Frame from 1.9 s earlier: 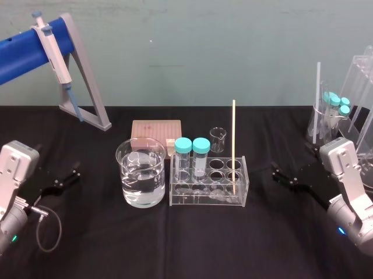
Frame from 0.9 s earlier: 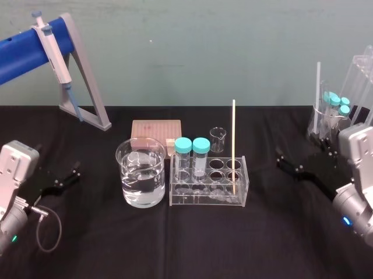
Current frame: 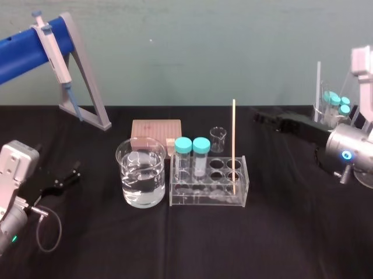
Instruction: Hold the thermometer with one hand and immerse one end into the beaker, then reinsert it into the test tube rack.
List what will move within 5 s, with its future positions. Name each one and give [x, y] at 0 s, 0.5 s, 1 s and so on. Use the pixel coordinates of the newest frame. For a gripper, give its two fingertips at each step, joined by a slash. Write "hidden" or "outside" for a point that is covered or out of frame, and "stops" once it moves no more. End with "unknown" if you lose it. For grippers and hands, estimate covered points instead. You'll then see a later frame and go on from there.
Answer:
thin wooden-colored thermometer stick: [234, 147] [234, 147] [234, 147] [234, 147] [234, 147] [234, 147] [233, 147] [232, 147] [235, 142] [242, 130] [250, 118]
robot's right gripper: [247, 109]/[270, 110] [229, 121]/[250, 120] [217, 126]/[238, 123] [213, 127]/[235, 124] [214, 127]/[235, 124] [215, 126]/[234, 124] [220, 126]/[229, 125] [226, 125]/[228, 125] [227, 124]/[228, 124] [233, 113]/[235, 112] [245, 99]/[246, 98]

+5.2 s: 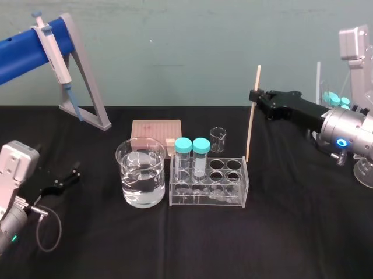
thin wooden-colored thermometer stick: [253, 113] [248, 93] [237, 76] [195, 76] [155, 88] [136, 106] [133, 120] [133, 126] [134, 128] stops
robot's right gripper: [250, 92]/[251, 92] [252, 73]/[254, 73] [236, 53]/[237, 52] [193, 50]/[195, 48] [145, 66]/[147, 65] [124, 88]/[126, 87] [124, 103]/[125, 101] [123, 111]/[124, 109] [126, 113]/[127, 111] stops

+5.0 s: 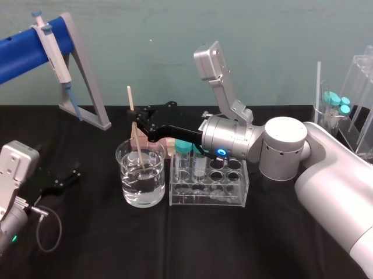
thin wooden-colored thermometer stick: [136, 129] [136, 129] [136, 129] [136, 129] [136, 129] [136, 129] [136, 129] [136, 129] [135, 126] [137, 108] [166, 81]
robot's right gripper: [127, 113]/[128, 111] [127, 113]/[128, 111] [127, 113]/[128, 111] [127, 113]/[128, 111] [127, 113]/[128, 111] [127, 113]/[128, 111] [127, 113]/[128, 111] [127, 113]/[128, 111] [125, 113]/[127, 112] [126, 94]/[127, 93] [154, 50]/[155, 49]

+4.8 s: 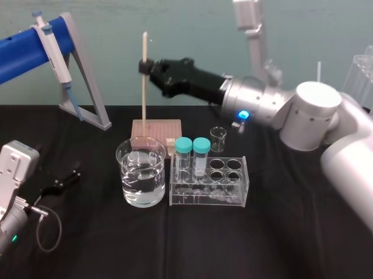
thin wooden-colored thermometer stick: [145, 86] [197, 73] [245, 109] [244, 127] [241, 126] [240, 127] [238, 128] [240, 123] [237, 123] [235, 131] [235, 137]
robot's right gripper: [138, 65]/[139, 64] [194, 49]/[195, 48] [242, 87]/[244, 86] [240, 106]/[241, 105] [237, 107]/[239, 106] [235, 109]/[237, 108] [234, 110]/[236, 109] [236, 103]/[237, 102] [234, 102]/[236, 101] [229, 114]/[231, 113] [230, 119]/[232, 118]

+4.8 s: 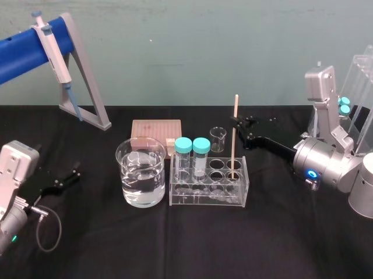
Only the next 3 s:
thin wooden-colored thermometer stick: [234, 137] [235, 138] [236, 139] [237, 138] [235, 141] [231, 148] [231, 148]
robot's right gripper: [230, 118]/[232, 117] [231, 120]/[232, 119] [231, 122]/[233, 120] [229, 122]/[234, 119] [222, 124]/[237, 115] [218, 127]/[242, 113] [260, 105]/[294, 96]

